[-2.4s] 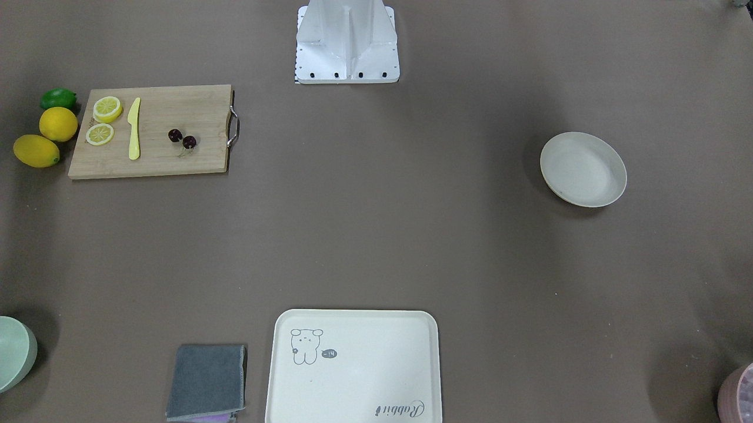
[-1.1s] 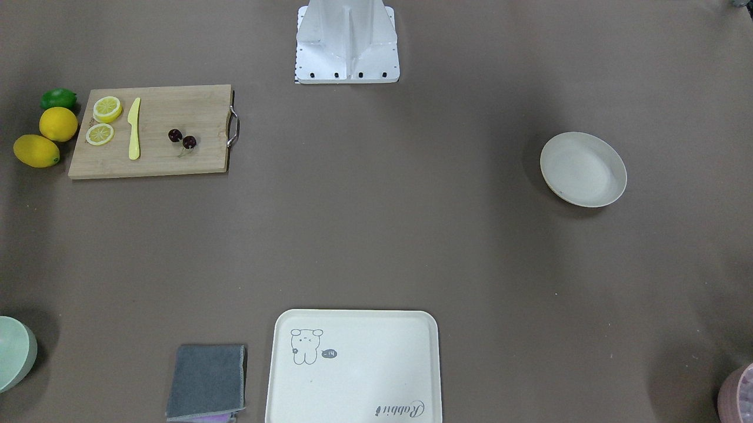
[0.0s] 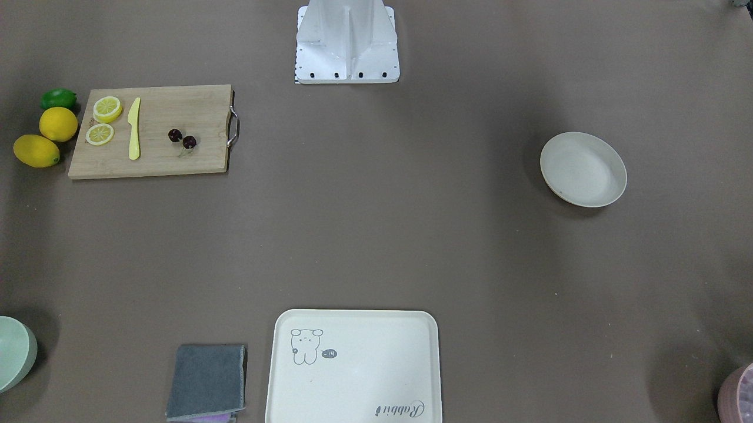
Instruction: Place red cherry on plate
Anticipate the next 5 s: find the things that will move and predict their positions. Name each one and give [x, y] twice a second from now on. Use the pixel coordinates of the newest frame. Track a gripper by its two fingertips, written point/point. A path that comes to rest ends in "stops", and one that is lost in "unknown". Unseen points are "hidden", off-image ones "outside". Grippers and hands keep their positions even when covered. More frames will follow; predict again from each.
round cream plate: [584, 169] [584, 169] [584, 169] [584, 169] [584, 169] [584, 169] [581, 169] [577, 166] [560, 167] [503, 179] [446, 192]
robot's left gripper: outside outside outside outside/[733, 180] [693, 193]/[655, 188] [650, 183]/[619, 177] [631, 180]/[603, 173] [614, 178]/[612, 178] [620, 173]/[619, 172] [616, 201]/[614, 201] [532, 211]/[531, 210]

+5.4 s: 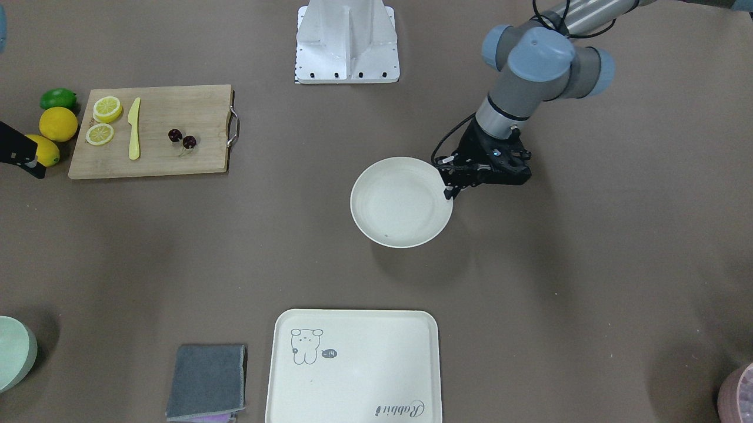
round cream plate: [401, 202] [382, 195] [363, 188] [343, 181] stops
pair of dark red cherries: [182, 140] [182, 140] [182, 140] [182, 140] [182, 140] [182, 140] [183, 140] [183, 141] [184, 141] [210, 148] [260, 163]
robot's left gripper: [450, 197]/[448, 197] [394, 181]/[392, 181] [386, 176]/[384, 176] [414, 186]/[383, 186] [442, 203]/[404, 204] [454, 212]/[415, 214] [456, 213]/[418, 215] [457, 213]/[419, 216] [457, 213]/[419, 216] [466, 219]/[427, 221] [500, 240]/[458, 240]
robot's right gripper: [39, 174]/outside [98, 164]/[46, 176] [128, 160]/[78, 172] [169, 157]/[121, 172] [190, 146]/[149, 165] [206, 140]/[169, 160] [203, 136]/[167, 155] [203, 136]/[175, 150] [197, 142]/[186, 147] [215, 149]/[204, 155] [276, 166]/[265, 171]

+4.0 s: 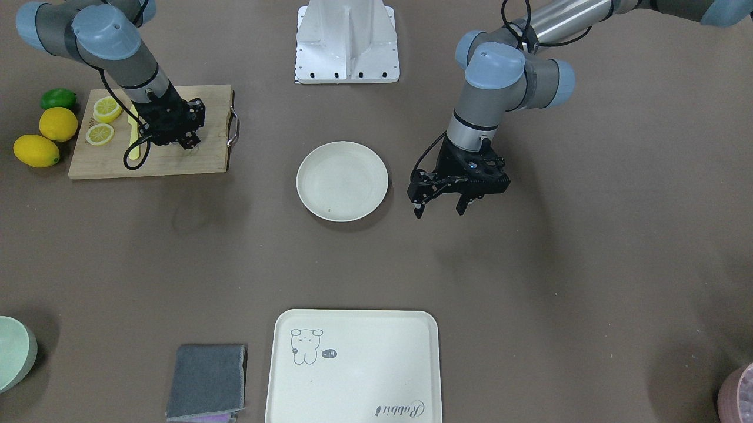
pair of dark red cherries: [184, 141] [211, 148] [261, 164] [313, 180] [322, 179] [330, 179] [338, 179] stops
robot's left gripper: [457, 213]/[419, 216] [467, 219]/[427, 221] [501, 240]/[458, 240] [513, 248]/[470, 248] [516, 251]/[474, 252] [516, 251]/[473, 251] [532, 255]/[488, 253] [601, 260]/[555, 256] [742, 247]/[690, 241] outside outside
robot's right gripper: [197, 142]/[186, 147] [216, 149]/[205, 155] [277, 166]/[266, 171] [330, 181]/[318, 185] [344, 181]/[333, 185] [361, 175]/[334, 184] [358, 169]/[316, 180] [256, 171]/[207, 183] [84, 186]/[27, 201] outside outside

